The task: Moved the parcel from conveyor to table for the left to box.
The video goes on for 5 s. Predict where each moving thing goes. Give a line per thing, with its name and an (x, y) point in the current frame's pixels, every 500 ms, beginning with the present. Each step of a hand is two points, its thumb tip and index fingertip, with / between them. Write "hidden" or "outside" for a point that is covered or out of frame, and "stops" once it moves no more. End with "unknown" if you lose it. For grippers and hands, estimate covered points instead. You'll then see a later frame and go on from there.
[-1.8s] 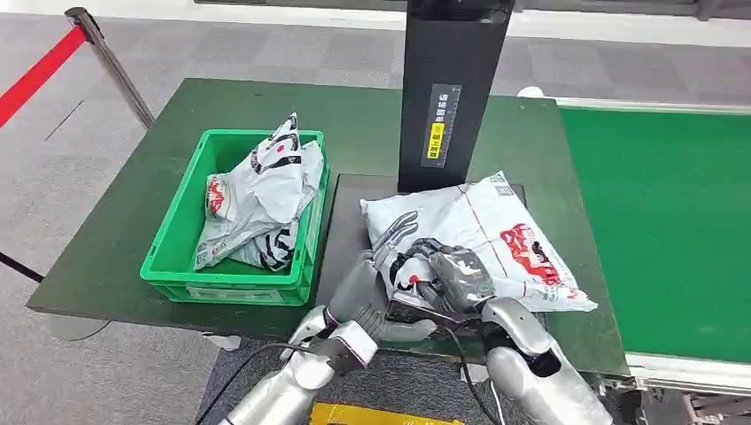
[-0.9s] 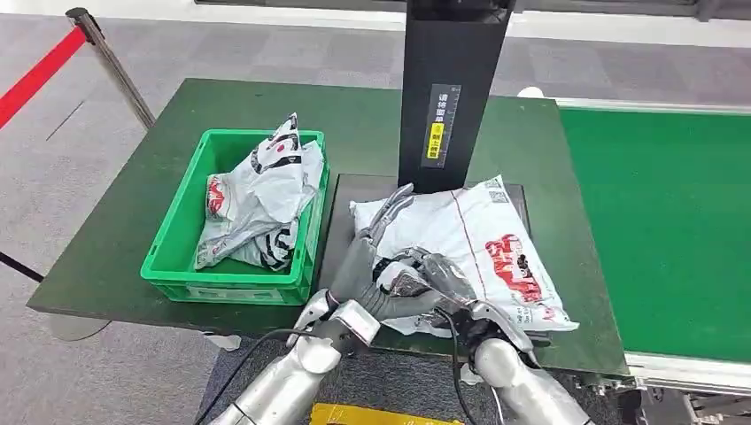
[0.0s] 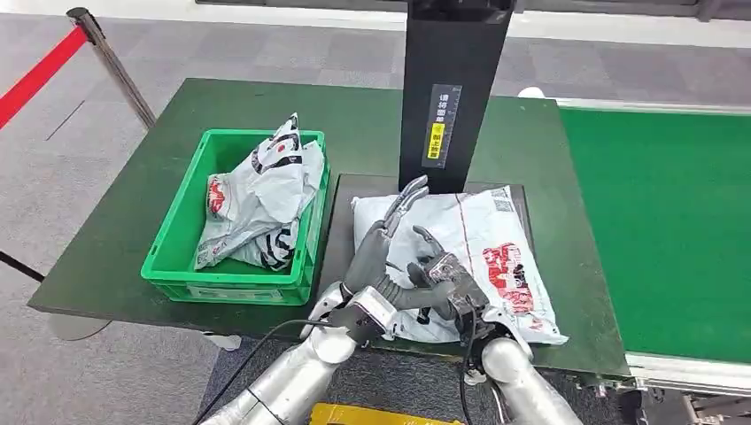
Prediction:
white plastic parcel with red and black print: (453, 267) (453, 267) (453, 267) (453, 268) (454, 270) (461, 273) (465, 274) (461, 267) (451, 253) (442, 243) (439, 247)
left robot hand: (451, 289)/(426, 177) (414, 277)/(384, 187) (388, 269)/(354, 186) (383, 280)/(356, 201) (384, 297)/(365, 223) (387, 311)/(377, 239) (387, 309)/(381, 241) (385, 297)/(375, 240) (378, 283)/(364, 242) (372, 270)/(355, 241) (368, 260)/(357, 232)
right robot hand: (411, 265)/(414, 227) (453, 261)/(441, 216) (482, 272)/(465, 225) (624, 273)/(598, 214) (682, 281)/(663, 220) (671, 284)/(664, 229) (664, 285)/(648, 229) (663, 286)/(633, 227) (656, 285)/(626, 226) (649, 284)/(620, 226) (644, 285)/(614, 228)

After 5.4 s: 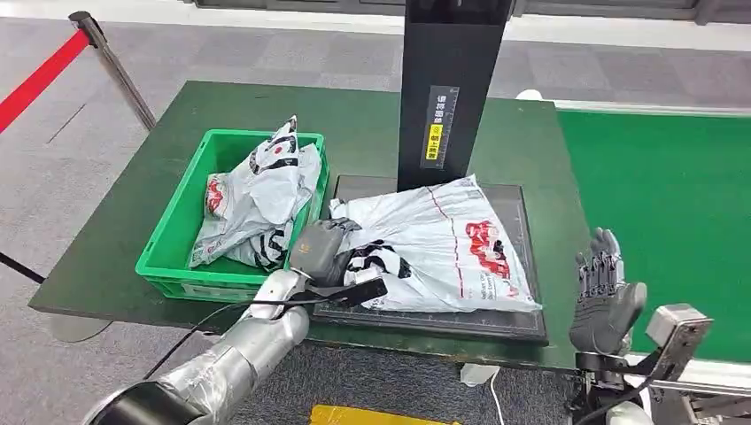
white plastic parcel with red and black print: (437, 250) (429, 246) (420, 240) (395, 229) (362, 215) (312, 182) (264, 152) (249, 147) (248, 150) (248, 155) (246, 156)
left robot hand: (364, 251)/(358, 225) (358, 241)/(361, 213) (352, 232)/(360, 202) (331, 217)/(342, 184) (298, 198)/(310, 164) (248, 174)/(249, 139) (207, 171)/(196, 137) (197, 183)/(185, 151) (201, 195)/(190, 164) (208, 208)/(197, 178) (209, 218)/(197, 188)
right robot hand: (640, 285)/(610, 230) (632, 282)/(604, 230) (629, 280)/(601, 230) (624, 284)/(596, 235) (623, 293)/(592, 243) (625, 302)/(594, 254) (625, 312)/(594, 266) (625, 318)/(593, 274) (627, 320)/(594, 277) (628, 320)/(595, 278) (626, 325)/(593, 283)

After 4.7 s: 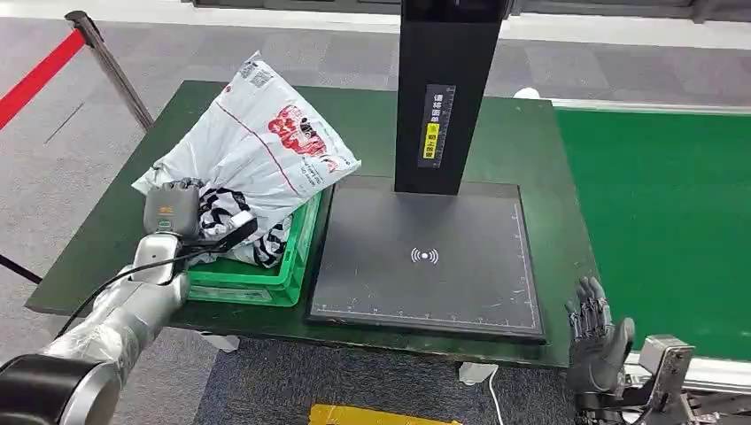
white plastic parcel with red and black print: (248, 156) (245, 157) (243, 160) (246, 162) (248, 166) (250, 171) (246, 177) (244, 180) (247, 176) (247, 166) (247, 163)
left robot hand: (211, 212)/(199, 183) (207, 219)/(194, 189) (203, 216)/(183, 182) (210, 212)/(178, 168) (218, 210)/(166, 169) (203, 220)/(144, 164) (190, 220)/(130, 164) (199, 223)/(142, 168) (223, 224)/(174, 171) (225, 216)/(182, 163) (222, 219)/(176, 163)
right robot hand: (628, 320)/(595, 278) (625, 327)/(592, 284) (624, 327)/(590, 285) (624, 326)/(590, 284) (622, 325)/(589, 285) (622, 334)/(590, 294) (624, 336)/(592, 295) (625, 336)/(592, 295) (624, 335)/(591, 294) stops

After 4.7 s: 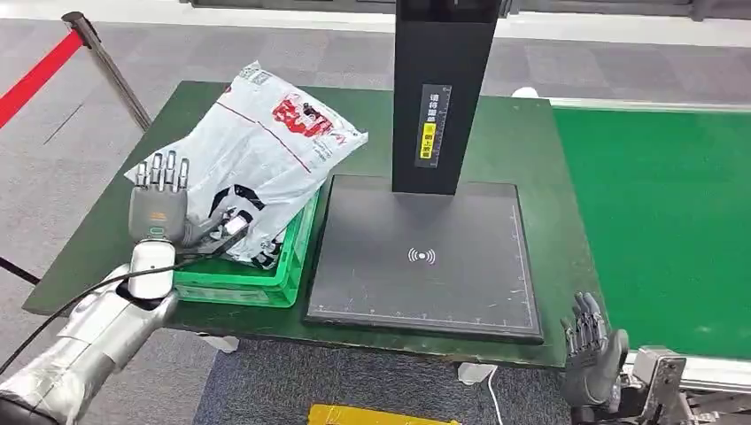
left robot hand: (227, 212)/(185, 160) (219, 223)/(170, 165) (212, 233)/(154, 171) (204, 243)/(138, 176) (173, 252)/(106, 195) (246, 276)/(287, 218) (308, 312)/(350, 221) (409, 321)/(412, 215) (445, 305)/(440, 208) (435, 310)/(427, 221) (422, 308)/(412, 221)
right robot hand: (621, 331)/(589, 294) (618, 335)/(587, 299) (616, 340)/(584, 304) (614, 344)/(582, 309) (613, 344)/(581, 309) (647, 332)/(624, 290) (646, 317)/(636, 275) (597, 290)/(628, 255) (506, 253)/(573, 219) (464, 248)/(532, 211) (448, 238)/(513, 197)

